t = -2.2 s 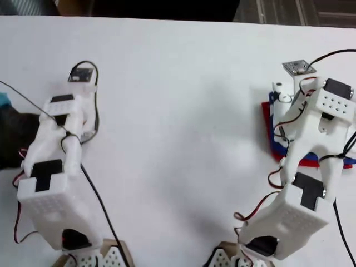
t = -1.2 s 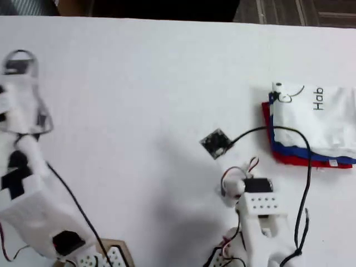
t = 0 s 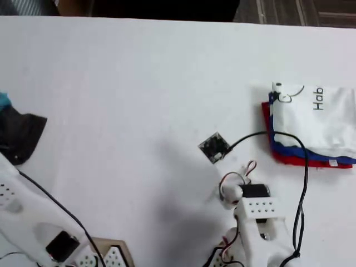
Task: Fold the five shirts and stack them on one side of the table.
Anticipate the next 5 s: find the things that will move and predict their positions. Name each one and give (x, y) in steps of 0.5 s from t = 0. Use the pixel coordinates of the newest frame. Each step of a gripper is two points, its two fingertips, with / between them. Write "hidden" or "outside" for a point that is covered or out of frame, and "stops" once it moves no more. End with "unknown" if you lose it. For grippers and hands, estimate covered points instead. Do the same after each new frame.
dark gray shirt: (19, 135) (42, 106) (99, 114) (156, 122) (166, 123) (166, 124) (168, 124) (176, 125) (190, 127) (195, 129) (195, 128)
teal shirt: (4, 100) (1, 92) (4, 94) (6, 95) (7, 96) (7, 96) hidden hidden (7, 96) stops
left gripper: outside (56, 96)/(52, 97) (94, 105)/(83, 101) (131, 114)/(114, 105) (111, 114)/(88, 106) (83, 114)/(55, 109) (79, 122)/(50, 118) (85, 132)/(57, 127) (114, 147)/(91, 137) (140, 153)/(124, 142) (144, 148)/(135, 141)
right gripper: (228, 195)/(233, 191) (229, 194)/(234, 191) (231, 191)/(237, 188) (232, 189)/(241, 185) (219, 175)/(231, 167) (205, 158)/(219, 147) (208, 141)/(216, 134) (235, 128)/(239, 125) (279, 129)/(282, 126) (286, 133)/(290, 131) (286, 133)/(290, 131)

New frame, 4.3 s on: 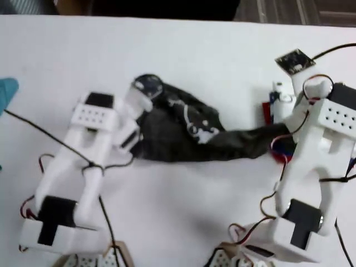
dark gray shirt: (195, 129) (195, 128) (196, 127) (195, 122) (180, 129) (163, 136) (163, 135) (164, 133) (163, 131) (162, 131) (163, 137)
left gripper: (139, 155)/(120, 142) (142, 150)/(130, 141) (146, 145)/(141, 141) (126, 124)/(123, 122) (94, 117)/(91, 114) (79, 122)/(75, 119) (77, 119)/(73, 117) (75, 116)/(72, 113) (75, 115)/(72, 113) (78, 123)/(74, 120) (88, 155)/(76, 147)
right gripper: (286, 133)/(290, 131) (286, 133)/(290, 131) (286, 133)/(290, 131) (286, 129)/(290, 126) (279, 134)/(297, 123) (233, 165)/(257, 148) (210, 185)/(230, 167) (199, 194)/(215, 176) (199, 181)/(209, 170) (211, 166)/(216, 163) (251, 157)/(255, 153)

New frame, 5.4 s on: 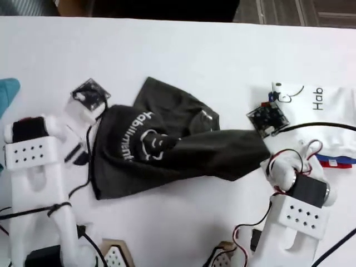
dark gray shirt: (165, 143) (172, 144) (172, 144) (172, 144) (172, 144) (173, 144) (177, 140) (187, 131) (187, 131) (185, 145) (191, 145)
left gripper: (86, 164)/(62, 151) (110, 199)/(90, 178) (110, 201)/(96, 185) (107, 182)/(93, 164) (112, 197)/(104, 177) (120, 207)/(114, 186) (110, 180)/(108, 175) (101, 142)/(98, 138) (79, 115)/(75, 112) (42, 112)/(35, 110) (28, 106)/(20, 105)
right gripper: (268, 161)/(272, 157) (276, 159)/(280, 155) (276, 159)/(280, 155) (276, 159)/(280, 155) (276, 159)/(280, 155) (276, 159)/(280, 155) (275, 153)/(279, 150) (281, 134)/(286, 131) (292, 120)/(300, 118) (312, 112)/(322, 110) (342, 82)/(353, 80)

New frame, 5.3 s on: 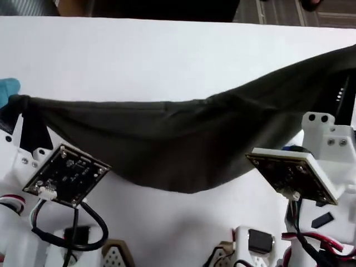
dark gray shirt: (193, 132) (193, 145) (191, 169) (186, 140) (184, 121) (181, 137) (182, 147) (183, 154) (185, 157) stops
left gripper: (24, 99)/(16, 98) (17, 101)/(8, 99) (16, 104)/(8, 103) (41, 73)/(34, 71) (70, 64)/(65, 61) (93, 87)/(90, 83) (95, 105)/(91, 102) (97, 146)/(93, 142) (97, 178)/(93, 174) (96, 192)/(93, 188) (96, 199)/(93, 195)
right gripper: (345, 62)/(355, 62) (352, 97)/(355, 102) (345, 129)/(351, 131) (325, 62)/(331, 63) (306, 26)/(313, 24) (269, 75)/(274, 71) (266, 95)/(270, 92) (259, 140)/(264, 136) (260, 176)/(264, 173) (262, 190)/(266, 186) (261, 199)/(266, 196)

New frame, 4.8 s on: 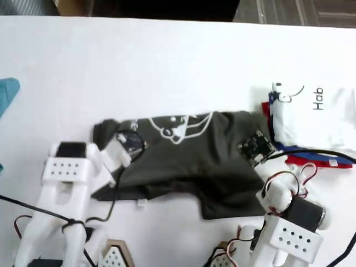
dark gray shirt: (185, 160) (184, 161) (183, 161) (183, 161) (183, 161) (182, 161) (182, 161) (181, 161) (172, 156) (164, 153) (162, 153)
left gripper: (96, 199)/(93, 195) (97, 201)/(93, 197) (97, 206)/(93, 203) (104, 210)/(91, 199) (105, 161)/(86, 149) (114, 137)/(97, 127) (112, 130)/(99, 123) (108, 126)/(100, 122) (92, 120)/(87, 116) (87, 112)/(75, 108) (88, 105)/(70, 101)
right gripper: (263, 195)/(267, 192) (259, 203)/(263, 199) (254, 206)/(259, 202) (253, 206)/(261, 200) (250, 182)/(268, 168) (245, 153)/(267, 137) (243, 145)/(263, 130) (241, 146)/(260, 131) (240, 144)/(258, 130) (235, 142)/(253, 128) (230, 145)/(247, 131)

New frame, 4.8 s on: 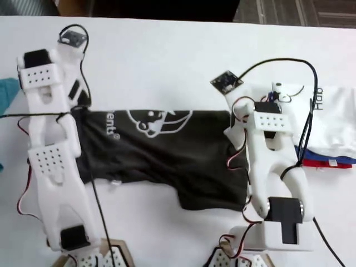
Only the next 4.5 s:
left gripper: (88, 107)/(70, 102) (89, 102)/(70, 98) (91, 98)/(71, 94) (104, 115)/(85, 108) (117, 152)/(99, 144) (113, 156)/(98, 149) (112, 157)/(98, 150) stops
right gripper: (231, 141)/(249, 127) (228, 151)/(245, 136) (224, 161)/(242, 145) (217, 188)/(235, 171) (216, 195)/(233, 179) (221, 197)/(236, 183) (223, 205)/(236, 192) (211, 210)/(223, 195) (193, 210)/(204, 193) (185, 209)/(194, 192)

